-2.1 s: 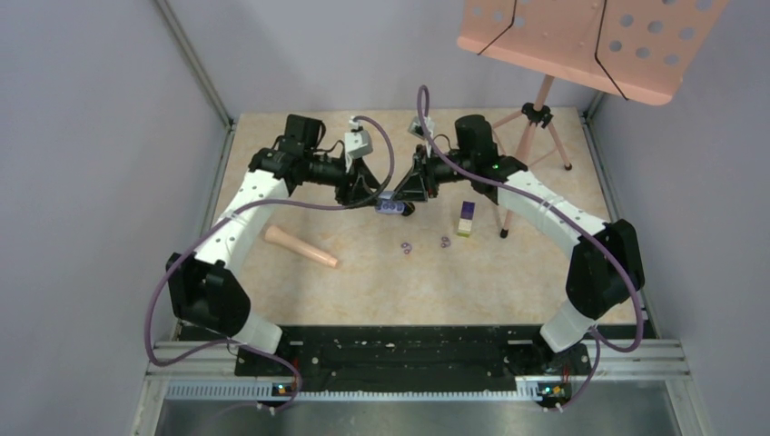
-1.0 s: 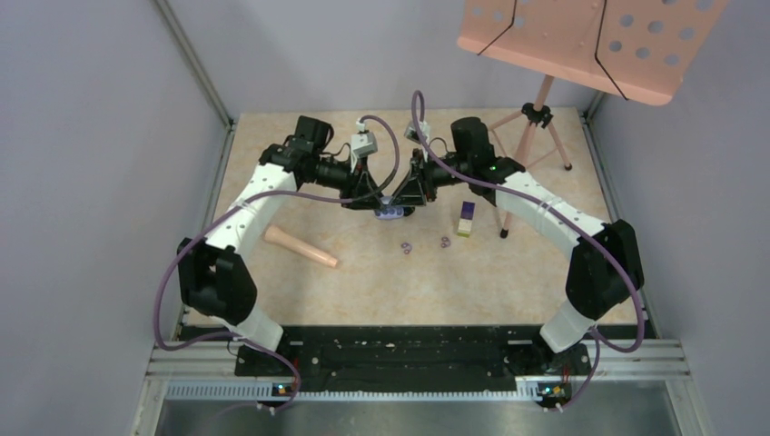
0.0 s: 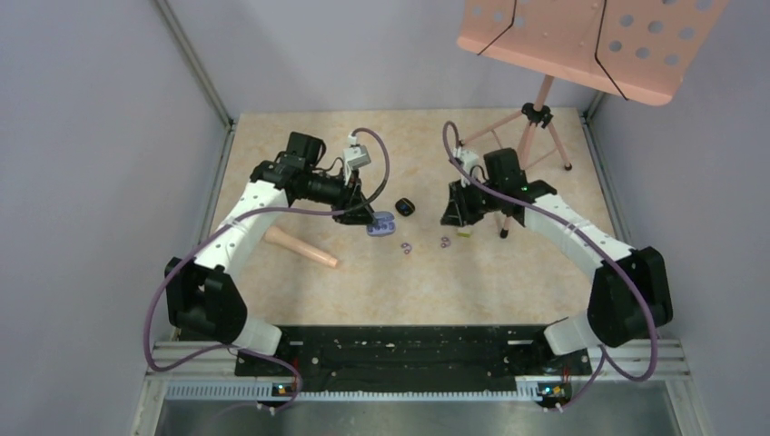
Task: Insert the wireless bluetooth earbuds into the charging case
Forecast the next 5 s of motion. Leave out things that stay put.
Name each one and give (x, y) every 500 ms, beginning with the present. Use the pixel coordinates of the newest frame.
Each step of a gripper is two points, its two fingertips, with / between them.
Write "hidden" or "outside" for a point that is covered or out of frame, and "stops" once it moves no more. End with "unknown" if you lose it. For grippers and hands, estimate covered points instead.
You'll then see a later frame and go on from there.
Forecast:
lavender charging case: (381, 224) (378, 225) (376, 223) (373, 225) (373, 226) (373, 224) (376, 214) (382, 191) (384, 189) stops
purple earbud: (445, 242) (445, 242) (444, 241) (440, 243) (436, 245) (435, 238) (428, 198) (399, 184) (390, 186) (382, 187) (381, 187)
robot's left gripper: (375, 217)/(377, 222) (371, 218)/(374, 222) (367, 217)/(370, 221) (366, 218)/(369, 222) (366, 219)/(369, 224) (366, 218)/(369, 222) (368, 209)/(372, 211) (373, 187)/(378, 186) (377, 182)/(380, 181) stops
robot's right gripper: (441, 221)/(446, 218) (455, 245)/(458, 244) (449, 240)/(455, 239) (442, 241)/(448, 239) (436, 243)/(441, 241) (439, 236)/(439, 236) (427, 186)/(427, 185) (400, 175)/(401, 175) (387, 177)/(387, 177) (381, 182)/(382, 181) (379, 184)/(379, 183)

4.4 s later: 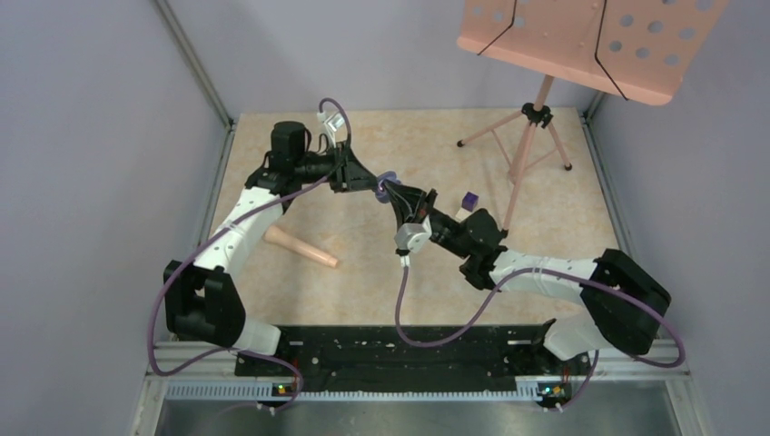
lavender charging case: (386, 187) (387, 186) (388, 185) (388, 184) (387, 184) (386, 188) (382, 197) (379, 208) (378, 218) (377, 226) (378, 230)
purple earbud: (383, 187) (381, 187) (380, 187) (379, 187) (379, 187) (377, 192) (372, 202) (368, 212) (367, 223) (366, 229) (365, 232)
robot's left gripper: (379, 184)/(382, 183) (379, 181)/(382, 180) (379, 181)/(382, 180) (379, 181)/(382, 180) (378, 182)/(381, 181) (377, 185)/(380, 184) (375, 192)/(378, 192) (373, 203)/(376, 204) (371, 213)/(374, 215) (371, 221)/(373, 224) (372, 224)/(374, 228)
robot's right gripper: (382, 182)/(383, 181) (379, 184)/(379, 184) (380, 183)/(380, 182) (380, 186)/(380, 186) (381, 188)/(382, 187) (381, 197)/(381, 195) (381, 195)/(385, 182) (380, 219)/(381, 208) (390, 226)/(394, 205) (384, 228)/(388, 210) (380, 223)/(381, 217)

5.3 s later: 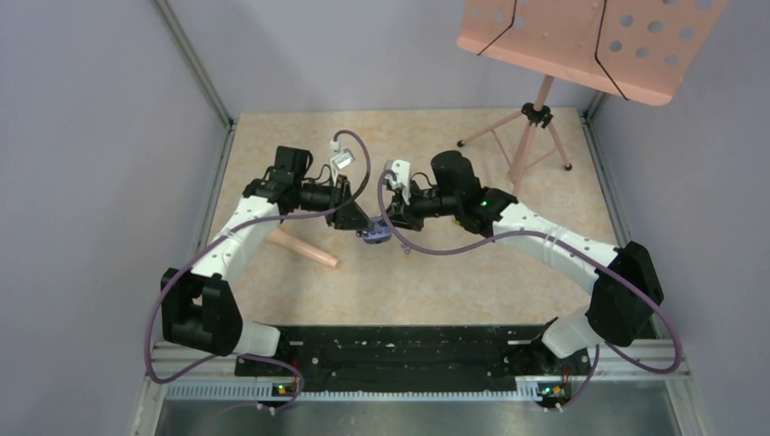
lavender charging case: (377, 230) (379, 227) (381, 226) (381, 226) (377, 222) (374, 209) (373, 204) hidden hidden hidden hidden
purple earbud: (363, 232) (364, 230) (365, 230) (367, 230) (362, 227) (362, 216) hidden hidden hidden hidden hidden
robot's left gripper: (372, 223)/(374, 226) (375, 217)/(378, 220) (377, 216)/(379, 217) (378, 218)/(380, 219) (371, 215)/(375, 215) (367, 204)/(372, 203) (366, 199)/(371, 198) (368, 201)/(374, 199) (367, 201)/(373, 200) (368, 201)/(374, 200) (377, 207)/(380, 207)
robot's right gripper: (381, 220)/(381, 218) (382, 215)/(382, 213) (383, 214)/(383, 211) (391, 220)/(393, 201) (377, 222)/(375, 212) (366, 239)/(361, 229) (363, 230)/(357, 218) (365, 227)/(358, 215) (363, 221)/(359, 215) (362, 218)/(361, 215) (374, 206)/(374, 205)

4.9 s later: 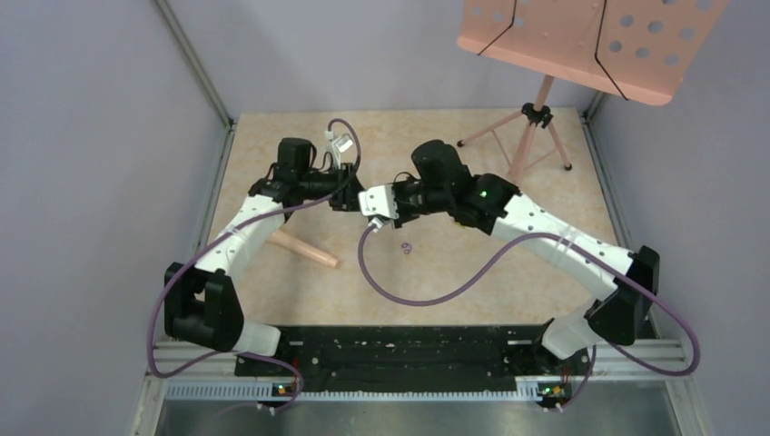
lavender charging case: hidden hidden (385, 208) hidden hidden hidden hidden (366, 211) (358, 211) (351, 211) (352, 211)
robot's left gripper: (376, 206)/(380, 206) (380, 207)/(383, 206) (381, 206)/(383, 206) (381, 208)/(383, 208) (381, 208)/(383, 208) (381, 207)/(383, 208) (381, 209)/(383, 209) (358, 203)/(361, 203) (345, 204)/(349, 203) stops
robot's right gripper: (374, 205)/(374, 204) (377, 220)/(377, 219) (377, 219)/(377, 218) (381, 221)/(381, 220) (380, 218)/(380, 217) (380, 219)/(379, 218) (385, 227)/(383, 217) (406, 228)/(408, 223) (411, 250)/(414, 248) (408, 250)/(411, 249) (410, 243)/(414, 242)

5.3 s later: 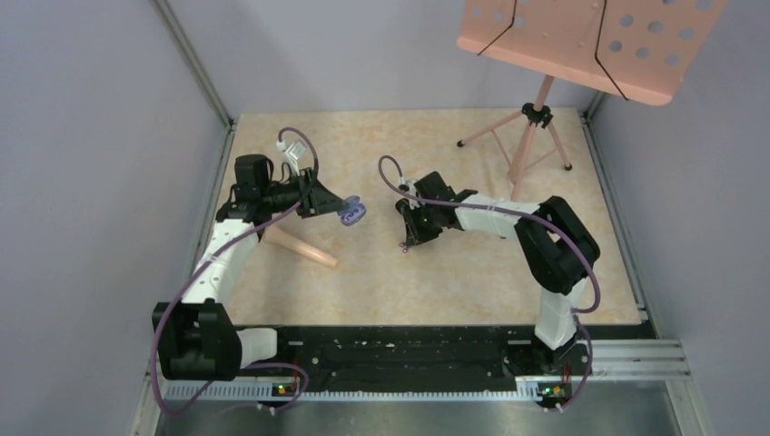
purple earbud: (404, 247) (402, 247) (401, 247) (402, 248) (401, 224) (399, 199) (405, 197) (425, 234) (438, 259) hidden hidden
robot's left gripper: (344, 205)/(348, 204) (344, 204)/(347, 203) (344, 203)/(347, 202) (344, 203)/(348, 202) (344, 203)/(348, 202) (345, 204)/(348, 202) (359, 200)/(363, 198) (357, 201)/(361, 200) (346, 200)/(350, 199) stops
robot's right gripper: (408, 244)/(413, 242) (406, 243)/(412, 240) (402, 244)/(408, 242) (402, 244)/(404, 243) (398, 246)/(401, 244) (405, 237)/(406, 237) (398, 160)/(399, 160) (414, 206)/(414, 206) (429, 271)/(428, 271) (433, 259)/(432, 255) (449, 266)/(446, 258)

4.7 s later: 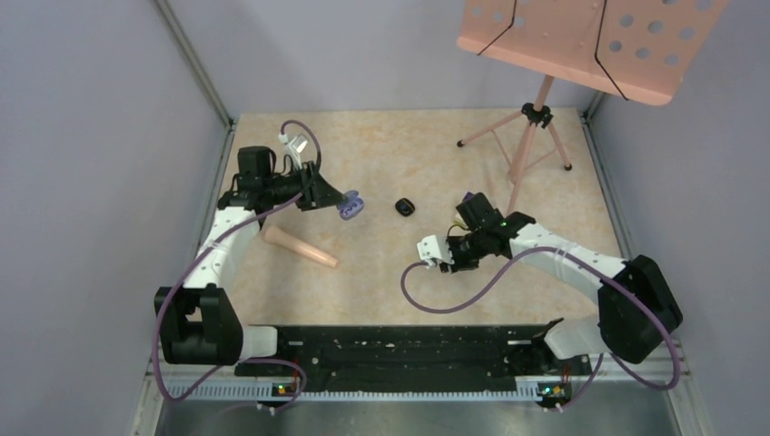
lavender charging case: (350, 205) (350, 207) (351, 209) (351, 208) (351, 210) (346, 207) (343, 206) (343, 206) (344, 205) (353, 199) (366, 181)
purple earbud: (347, 212) (347, 215) (347, 216) (347, 216) (348, 217) (343, 214) (340, 213) (339, 213) (340, 213) (349, 206) (362, 188)
purple earbud: hidden hidden hidden hidden (444, 260) (444, 260) (444, 260) hidden (442, 253) (412, 196) (389, 169)
robot's left gripper: (343, 200)/(347, 199) (342, 203)/(347, 201) (343, 203)/(347, 202) (343, 203)/(347, 202) (343, 204)/(347, 203) (339, 202)/(343, 201) (335, 201)/(339, 200) (335, 201)/(339, 200) (335, 201)/(339, 200) (347, 194)/(351, 192) (360, 173)/(363, 170)
robot's right gripper: (446, 268)/(444, 260) (447, 259)/(444, 251) (453, 262)/(449, 253) (451, 278)/(447, 268) (436, 263)/(432, 255) (435, 257)/(431, 251) (438, 258)/(433, 252) (444, 265)/(440, 261) (438, 264)/(437, 263) (409, 186)/(410, 184) (388, 157)/(390, 157)

